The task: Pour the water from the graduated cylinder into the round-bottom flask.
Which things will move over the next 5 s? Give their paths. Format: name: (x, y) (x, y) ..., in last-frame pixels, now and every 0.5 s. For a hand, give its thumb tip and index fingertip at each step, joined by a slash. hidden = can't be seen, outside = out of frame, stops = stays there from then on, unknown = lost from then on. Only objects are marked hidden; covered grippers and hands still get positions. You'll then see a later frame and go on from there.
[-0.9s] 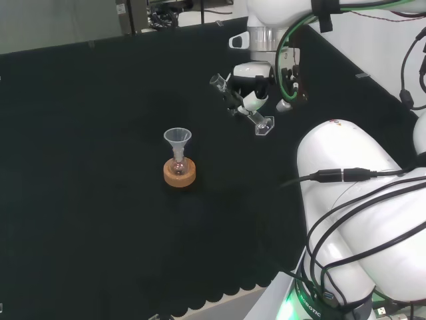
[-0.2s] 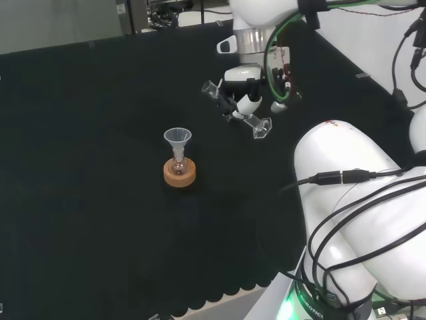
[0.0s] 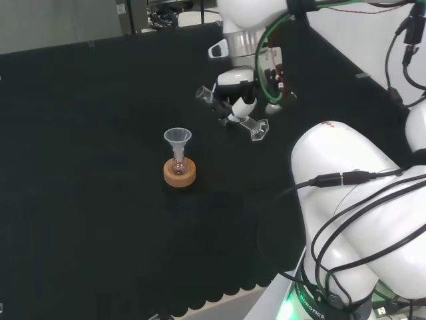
clear glass graduated cylinder: (230, 112) (224, 121) (225, 125) (226, 125) (226, 124) (226, 123) (226, 121) (226, 120) (226, 119) (226, 117) (222, 115)
five-fingered robot hand: (224, 121)/(216, 106) (219, 131)/(210, 118) (220, 137)/(209, 124) (223, 139)/(210, 125) (223, 138)/(210, 125) (224, 136)/(210, 125) (224, 135)/(210, 125) (225, 134)/(211, 124) (226, 133)/(211, 124) (226, 132)/(211, 123) (222, 130)/(207, 121)

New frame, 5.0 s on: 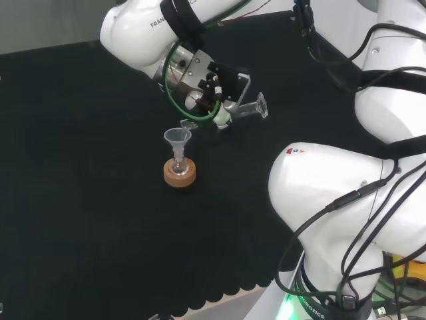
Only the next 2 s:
clear glass graduated cylinder: (222, 115) (223, 115) (222, 114) (224, 109) (228, 103)
five-fingered robot hand: (222, 130)/(207, 121) (222, 130)/(207, 121) (222, 129)/(207, 120) (223, 123)/(209, 112) (225, 117)/(212, 103)

